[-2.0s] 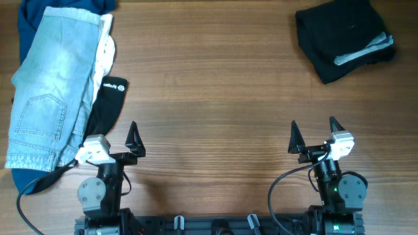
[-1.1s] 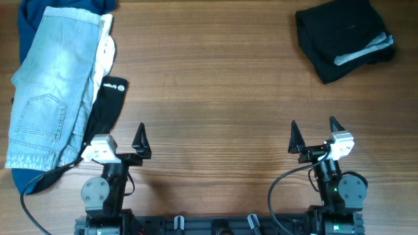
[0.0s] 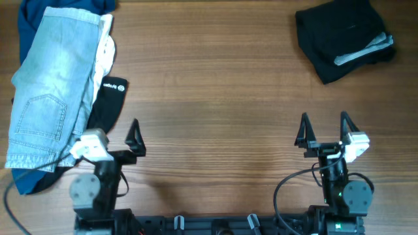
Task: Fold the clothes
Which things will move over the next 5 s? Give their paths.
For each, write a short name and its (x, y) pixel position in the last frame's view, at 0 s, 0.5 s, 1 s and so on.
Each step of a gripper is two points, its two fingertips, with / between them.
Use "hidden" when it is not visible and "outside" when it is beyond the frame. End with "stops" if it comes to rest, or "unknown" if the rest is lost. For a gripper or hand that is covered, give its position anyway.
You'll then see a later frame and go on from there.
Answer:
robot's left gripper: (101, 123)/(135, 120) (82, 96)/(119, 88) (56, 116)/(78, 107) (61, 122)/(79, 115) (67, 118)/(69, 117) (63, 120)/(74, 117) (65, 129)/(81, 124) (63, 131)/(63, 131) (61, 115)/(84, 106) (74, 86)/(86, 82) (73, 84)/(89, 80)
robot's right gripper: (305, 114)/(341, 111) (280, 77)/(309, 73) (260, 84)/(279, 81) (261, 83)/(280, 82) (262, 83)/(281, 81) (263, 82)/(283, 80) stops

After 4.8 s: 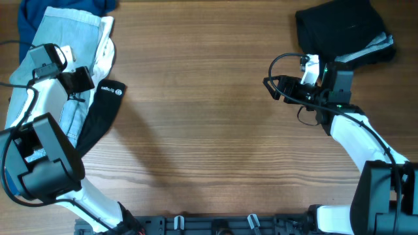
light blue denim shorts: (52, 92) (52, 92) (52, 92) (52, 92) (52, 92) (52, 92) (52, 91) (54, 89) (65, 85) (128, 80) (179, 75)
robot's left gripper: (72, 82)/(88, 77) (81, 83)/(81, 83) (56, 55)/(79, 51) (58, 97)/(89, 88) (73, 93)/(77, 92) (71, 97)/(85, 92) (67, 104)/(76, 97) (70, 96)/(77, 94) (70, 66)/(70, 66) (182, 31)/(182, 31) (215, 50)/(243, 60)
robot's right gripper: (265, 81)/(284, 83) (265, 81)/(284, 83) (268, 68)/(285, 69) (267, 69)/(285, 70) (267, 70)/(285, 71) (267, 71)/(284, 73) (267, 71)/(284, 73) (267, 71)/(285, 73) (272, 62)/(288, 62) (331, 34)/(348, 36) (350, 43)/(367, 50)

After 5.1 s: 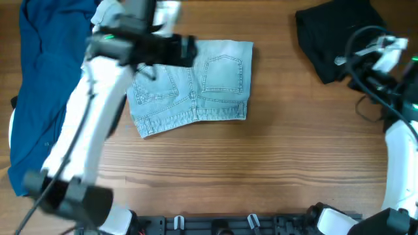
light blue denim shorts: (179, 75) (179, 75) (179, 75) (179, 75) (178, 59) (206, 85) (218, 93) (210, 81) (213, 81) (223, 84) (236, 87)
robot's left gripper: (174, 48)/(206, 53) (140, 137)/(169, 126) (134, 124)/(155, 115) (146, 119)/(147, 118) (146, 88)/(147, 87) (111, 82)/(113, 82) (161, 40)/(162, 40) (136, 16)/(164, 8) (124, 63)/(156, 57) (122, 52)/(154, 46) (153, 21)/(179, 20)
robot's right gripper: (329, 54)/(347, 62) (247, 85)/(271, 85) (233, 97)/(252, 95) (231, 107)/(245, 108) (262, 72)/(263, 72) (354, 69)/(355, 68) (290, 32)/(291, 32) (255, 12)/(282, 15) (253, 103)/(281, 110) (295, 97)/(319, 113) (301, 67)/(331, 75)

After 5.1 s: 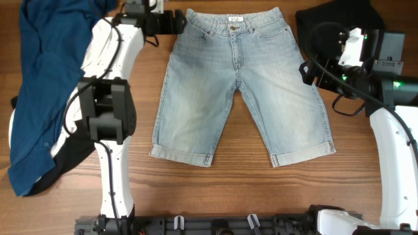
light blue denim shorts: (239, 88) (239, 88) (233, 92) (201, 103) (187, 107) (194, 98) (211, 85) (219, 80) (210, 83) (196, 89) (187, 93)
robot's left gripper: (161, 21)/(184, 21) (181, 38)/(187, 39) (168, 53)/(168, 53) (93, 93)/(119, 84) (70, 63)/(104, 48) (71, 52)/(106, 36) (89, 45)/(121, 33) (117, 74)/(144, 70) (133, 71)/(141, 69) (106, 71)/(106, 71) (108, 67)/(108, 67)
robot's right gripper: (301, 67)/(331, 76) (301, 68)/(331, 77) (296, 66)/(324, 73) (274, 92)/(299, 99) (280, 100)/(298, 104) (284, 48)/(285, 48) (300, 18)/(320, 22) (283, 35)/(311, 43) (280, 38)/(308, 46) (278, 48)/(307, 57) (246, 82)/(275, 88)

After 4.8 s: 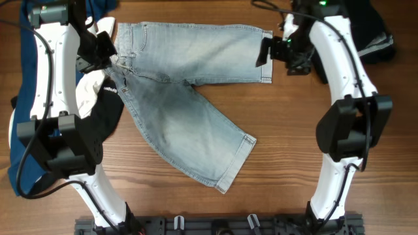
light blue denim shorts: (187, 93) (187, 93) (194, 89) (210, 84) (217, 82) (217, 82) (217, 81) (209, 80) (195, 79) stops
robot's left gripper: (110, 65)/(110, 65) (104, 68)/(104, 68) (105, 71)/(105, 71) (148, 72)/(148, 72) (149, 68)/(149, 68) (149, 68)/(149, 68) (136, 74)/(136, 74) (119, 79)/(119, 79) (110, 82)/(110, 82) (108, 94)/(108, 94) (115, 116)/(115, 116)
robot's right gripper: (256, 65)/(286, 73) (236, 126)/(262, 128) (250, 139)/(250, 139) (281, 100)/(296, 106) (271, 152)/(289, 160) (269, 149)/(282, 157) (303, 121)/(304, 121) (313, 77)/(313, 78) (271, 37)/(272, 37) (281, 54)/(281, 54) (277, 59)/(278, 59)

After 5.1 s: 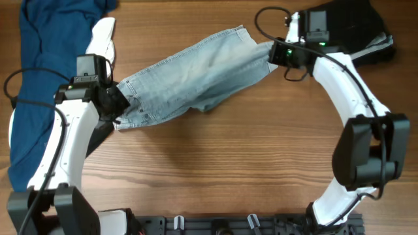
light blue denim shorts: (192, 80) (188, 79) (188, 79) (189, 77) (189, 76) (193, 78) (202, 85) (210, 87) (214, 88) (215, 90) (215, 93)
robot's left gripper: (115, 110)/(115, 110) (96, 93)/(123, 75) (115, 113)/(140, 98) (115, 112)/(140, 98) (115, 112)/(140, 98) (115, 112)/(140, 98) (121, 114)/(146, 100) (131, 96)/(158, 87) (145, 106)/(153, 103) (137, 105)/(143, 102) (139, 115)/(139, 114)
robot's right gripper: (271, 52)/(271, 53) (228, 44)/(254, 44) (230, 62)/(230, 62) (214, 27)/(220, 26) (256, 51)/(282, 59) (254, 68)/(266, 72) (284, 88)/(284, 89) (287, 67)/(318, 72) (277, 56)/(306, 57) (277, 54)/(305, 55) (267, 58)/(283, 59)

